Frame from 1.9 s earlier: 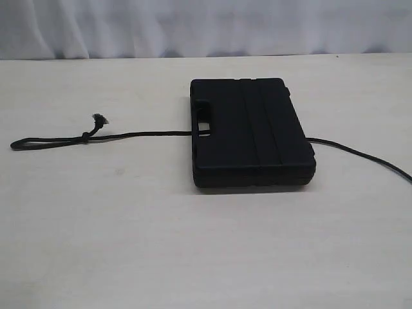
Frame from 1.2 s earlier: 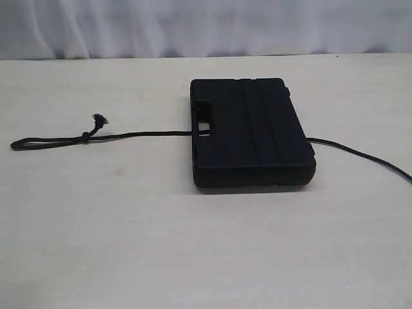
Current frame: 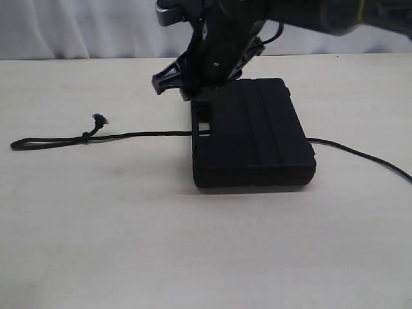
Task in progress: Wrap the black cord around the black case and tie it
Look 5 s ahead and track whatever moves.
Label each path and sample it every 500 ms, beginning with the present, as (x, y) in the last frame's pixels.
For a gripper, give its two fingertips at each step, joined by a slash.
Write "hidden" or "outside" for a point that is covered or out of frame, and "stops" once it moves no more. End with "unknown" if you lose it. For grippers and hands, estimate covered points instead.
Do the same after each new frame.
black plastic case: (250, 132) (250, 132) (250, 132) (250, 132) (252, 131) (255, 125) (256, 123) (254, 130) stops
robot's right gripper: (182, 97)/(209, 86) (163, 124)/(187, 115) (176, 128)/(199, 118) (182, 136)/(203, 125) (188, 134)/(200, 128) (194, 134)/(202, 130) (203, 102)/(212, 97) (254, 65)/(257, 64) (188, 105)/(207, 88) (169, 170)/(182, 145) (189, 154)/(201, 130)

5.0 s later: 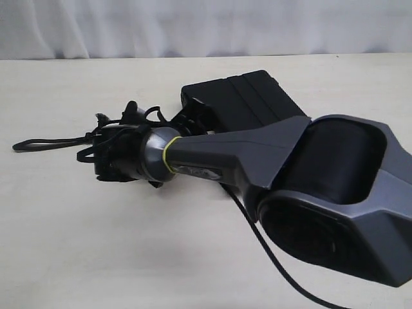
black plastic case: (254, 130) (254, 130) (254, 130) (256, 129) (259, 118) (276, 108) (291, 97) (306, 96) (308, 98) (293, 101) (283, 102)
black cord with loop: (207, 131) (207, 131) (208, 131) (208, 130) (204, 129) (206, 132) (211, 134) (216, 135) stops
robot's right gripper: (189, 154)/(201, 130) (200, 152)/(212, 129) (205, 147)/(215, 124) (209, 142)/(214, 129) (204, 118)/(212, 106) (233, 86)/(246, 78) (264, 68)/(279, 65) (285, 57)/(297, 58) (290, 33)/(302, 35) (286, 48)/(299, 50) (262, 57)/(275, 57)

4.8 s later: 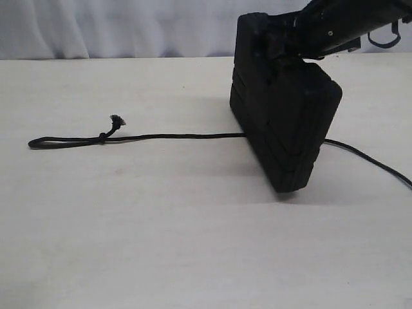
black plastic case: (283, 102) (284, 103) (285, 104) (287, 105) (288, 107) (290, 109) stops
black cord with loop: (216, 136) (216, 136) (216, 136) (216, 136) (216, 136) (216, 136) (216, 136) (216, 136) (216, 136) (230, 141) (247, 146)
robot's left gripper: outside outside outside outside outside outside (25, 77)/(49, 82) (97, 117)/(114, 139) (87, 128)/(98, 151) (106, 156)/(107, 157) (171, 180)/(191, 181)
robot's right gripper: (267, 52)/(280, 54) (265, 59)/(279, 58) (273, 64)/(286, 61) (276, 66)/(290, 62) (278, 69)/(292, 65) (279, 72)/(293, 68) stops

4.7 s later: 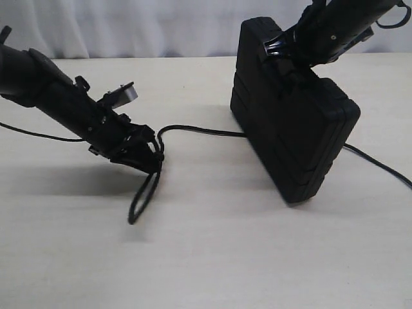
black cord with loop: (245, 145) (249, 147) (253, 149) (258, 151) (266, 151) (276, 141) (277, 129) (274, 125) stops
robot's left gripper: (153, 170)/(156, 170) (176, 180)/(188, 191) (159, 153)/(146, 177) (171, 174)/(149, 192) (171, 177)/(168, 180) (194, 147)/(194, 150) (180, 100)/(182, 102) (197, 106)/(199, 109) (201, 98)/(203, 100) (196, 96)/(198, 98) (176, 114)/(178, 116)
robot's right gripper: (281, 74)/(295, 71) (281, 74)/(294, 70) (281, 75)/(295, 71) (281, 75)/(295, 71) (282, 75)/(295, 72) (282, 76)/(295, 72) (282, 76)/(295, 72) (282, 76)/(295, 72) (281, 75)/(295, 72) (274, 77)/(288, 73) (270, 79)/(283, 75)

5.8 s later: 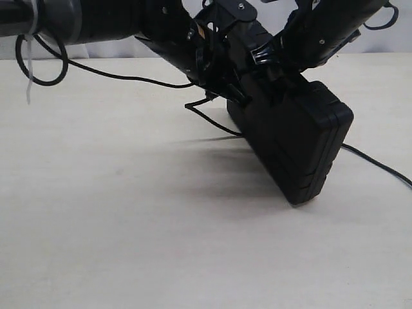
black plastic case: (287, 113) (288, 113) (290, 115) (290, 115) (290, 115) (290, 115) (290, 115) (290, 115) (289, 115) (285, 115) (272, 116)
black cord with loop: (288, 120) (294, 118) (299, 117) (297, 118) (296, 118) (297, 119) (299, 120) (301, 122) (301, 122) (301, 122) (296, 123)
robot's left gripper: (231, 84)/(234, 86) (246, 82)/(249, 84) (263, 76)/(267, 81) (248, 71)/(263, 98) (230, 85)/(243, 113) (216, 89)/(227, 116) (233, 97)/(233, 98) (249, 93)/(250, 94) (246, 92)/(252, 102) (240, 95)/(245, 105) (225, 94)/(230, 103)
robot's right gripper: (269, 80)/(282, 76) (269, 81)/(282, 77) (271, 82)/(284, 78) (272, 82)/(285, 78) (270, 83)/(283, 78) (270, 83)/(284, 79) (271, 84)/(284, 79) (270, 84)/(283, 80) (265, 86)/(281, 80) (255, 96)/(283, 85) (247, 97)/(274, 87)

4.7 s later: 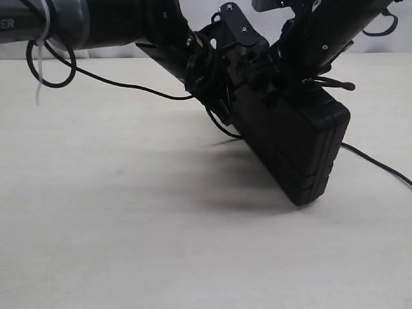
black plastic case: (282, 115) (265, 117) (264, 118) (261, 119) (249, 127) (251, 148) (266, 174) (267, 176) stops
black cord with loop: (300, 122) (294, 124) (293, 124) (293, 124) (293, 125) (295, 130) (297, 136) (301, 141) stops
robot's left gripper: (229, 94)/(234, 104) (223, 96)/(228, 106) (221, 98)/(226, 108) (221, 99)/(226, 109) (213, 101)/(220, 119) (145, 68)/(156, 97) (166, 32)/(184, 61) (237, 117)/(251, 141) (252, 142)/(265, 167) (253, 126)/(265, 153) (243, 135)/(255, 161)
robot's right gripper: (255, 95)/(282, 84) (246, 97)/(273, 88) (302, 83)/(322, 57) (311, 107)/(325, 78) (327, 89)/(329, 86) (342, 82)/(344, 80) (300, 105)/(303, 102) (292, 115)/(310, 96) (381, 105)/(411, 96) (366, 208)/(368, 208) (354, 199)/(356, 199)

